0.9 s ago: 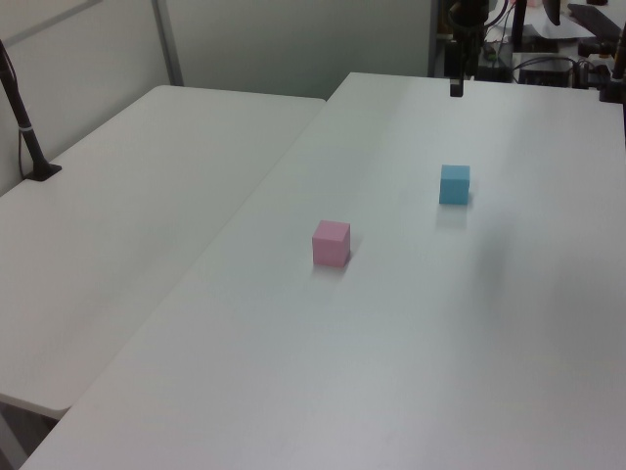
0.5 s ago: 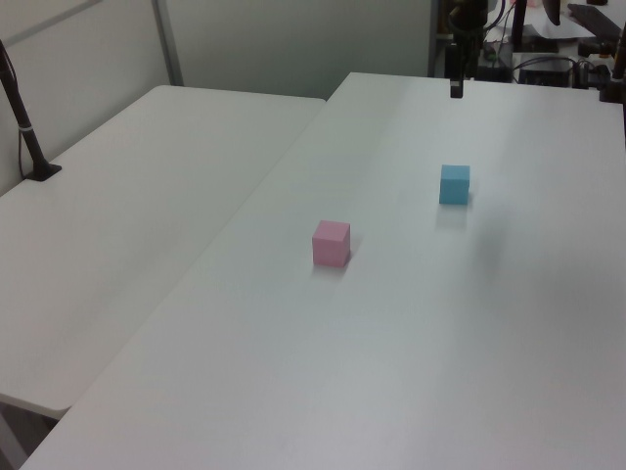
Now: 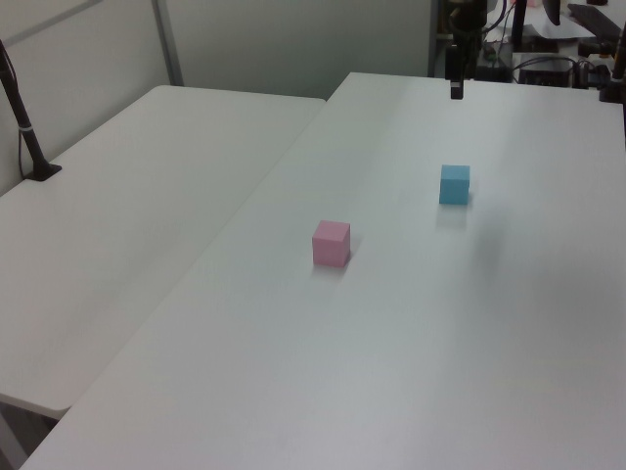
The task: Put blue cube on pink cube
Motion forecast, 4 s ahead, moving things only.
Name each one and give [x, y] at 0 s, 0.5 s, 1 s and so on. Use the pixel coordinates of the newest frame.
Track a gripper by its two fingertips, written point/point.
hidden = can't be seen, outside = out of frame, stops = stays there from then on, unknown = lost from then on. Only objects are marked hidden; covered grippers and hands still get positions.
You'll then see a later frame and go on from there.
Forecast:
blue cube: [455, 184] [455, 184] [455, 184] [455, 184] [439, 161] [397, 155] [351, 187] [338, 206] [331, 217]
gripper: [470, 79]/[458, 99] [467, 88]/[456, 108] [462, 133]/[456, 157] [460, 165]/[456, 190] [456, 165]/[452, 181] [408, 134]/[401, 146] [356, 184]/[348, 199] [346, 204]/[337, 220] [344, 197]/[325, 223]

